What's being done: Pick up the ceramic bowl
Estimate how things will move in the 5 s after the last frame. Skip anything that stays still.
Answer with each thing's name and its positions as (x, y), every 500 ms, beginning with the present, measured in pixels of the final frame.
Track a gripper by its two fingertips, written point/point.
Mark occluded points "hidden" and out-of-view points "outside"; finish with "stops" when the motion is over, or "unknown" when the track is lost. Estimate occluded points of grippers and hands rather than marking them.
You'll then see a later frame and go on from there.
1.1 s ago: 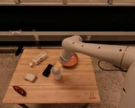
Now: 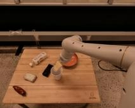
robot's right gripper: (55, 70)/(65, 62) (55, 70)/(65, 62) (55, 70)/(65, 62) (61, 64)/(71, 56) (71, 60)/(81, 54) (73, 62)/(82, 57) (73, 61)/(82, 57) (72, 62)/(81, 58) (73, 62)/(79, 59) (76, 61)/(77, 60) (78, 58)/(79, 58)

